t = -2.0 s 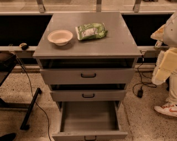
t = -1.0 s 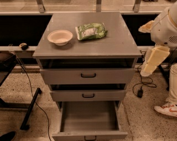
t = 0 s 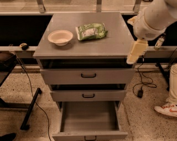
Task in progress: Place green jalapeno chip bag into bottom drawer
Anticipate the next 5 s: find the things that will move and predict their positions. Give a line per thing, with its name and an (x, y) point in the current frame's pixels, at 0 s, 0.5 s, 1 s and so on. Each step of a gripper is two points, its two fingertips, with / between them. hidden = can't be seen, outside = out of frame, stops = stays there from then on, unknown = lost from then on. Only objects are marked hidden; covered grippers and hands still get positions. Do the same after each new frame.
green jalapeno chip bag: (92, 31) (92, 31) (92, 31) (92, 31) (92, 31) (92, 32) (92, 32) (92, 32) (102, 33) (113, 42) (117, 65)
robot gripper: (128, 21)/(130, 62) (124, 8)/(122, 49) (113, 1)/(110, 39) (103, 12)/(102, 33) (98, 20)/(97, 34) (94, 25)/(94, 36) (91, 30)/(91, 34) (92, 29)/(92, 33) (103, 27)/(103, 30) (115, 33)/(115, 36) (121, 58)/(122, 62)

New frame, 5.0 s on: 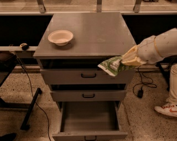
green jalapeno chip bag: (117, 65) (114, 71) (104, 85) (99, 95) (97, 102) (98, 112) (96, 121) (94, 124) (92, 125) (90, 124) (88, 125)
robot gripper: (121, 58)/(122, 62) (117, 63)/(118, 67) (108, 75)/(110, 80) (101, 89)/(102, 92) (98, 95)/(99, 98) (99, 106)/(99, 109) (97, 117)/(98, 119) (95, 120)/(95, 123) (93, 121)/(93, 123) (91, 120)/(91, 122) (93, 116)/(89, 124)

